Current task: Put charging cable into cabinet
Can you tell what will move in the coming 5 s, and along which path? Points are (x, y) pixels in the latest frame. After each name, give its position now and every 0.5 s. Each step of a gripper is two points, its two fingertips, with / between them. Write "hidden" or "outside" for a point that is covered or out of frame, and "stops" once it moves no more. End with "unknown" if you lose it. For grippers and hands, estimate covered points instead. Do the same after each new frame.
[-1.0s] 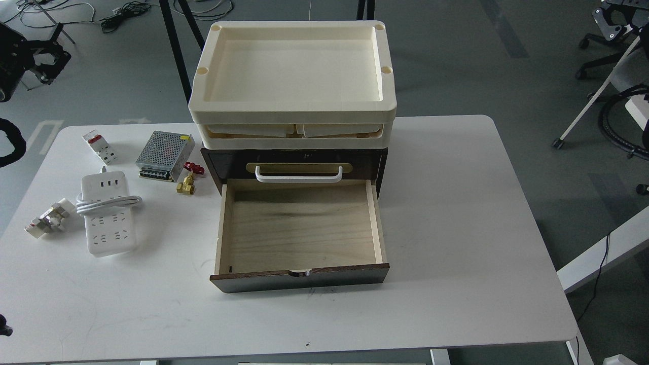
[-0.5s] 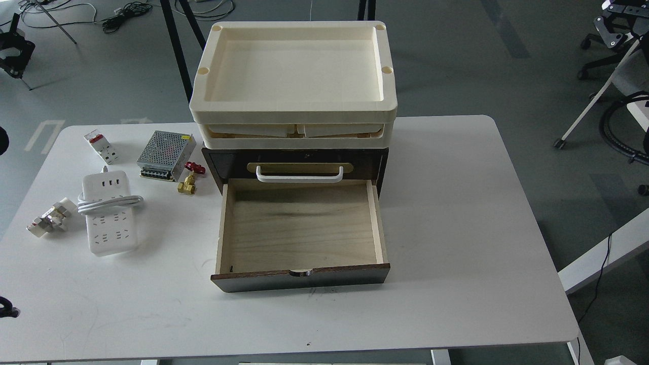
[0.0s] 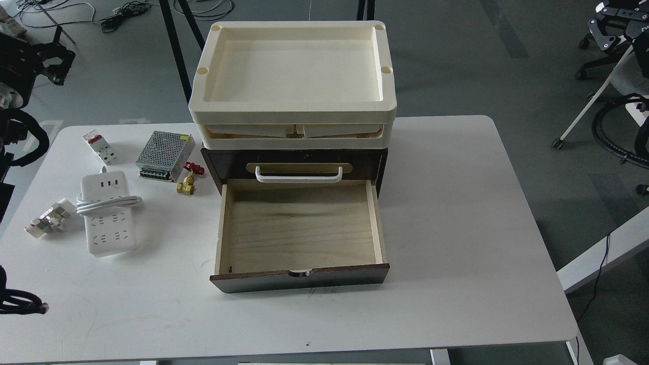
robot's left gripper: (7, 1)/(71, 31) outside/(81, 26) outside outside outside outside outside outside (90, 69)/(51, 53) (94, 216)/(59, 187) (141, 202)/(109, 181)

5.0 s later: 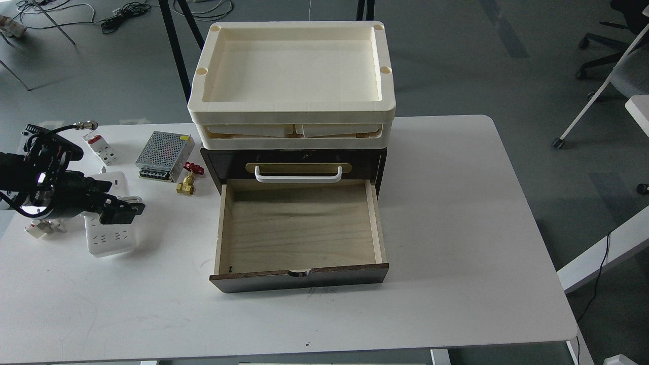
white power strip with coiled cable: (109, 213) (109, 213) (109, 213) (111, 208) (87, 189) (67, 188) (166, 259) (260, 223) (287, 213) (287, 213) (323, 234)
silver metal fitting with white ends: (51, 219) (51, 219) (51, 219) (51, 219) (40, 227) stops
robot's left gripper: (141, 203)/(109, 183) (125, 200)/(93, 181) (113, 207)/(87, 191) (103, 200)/(98, 197) (99, 171)/(99, 171) (20, 170)/(20, 170) (154, 255)/(154, 255) (250, 217)/(250, 217) (273, 209)/(273, 209) (270, 213)/(270, 213) (276, 216)/(266, 223)

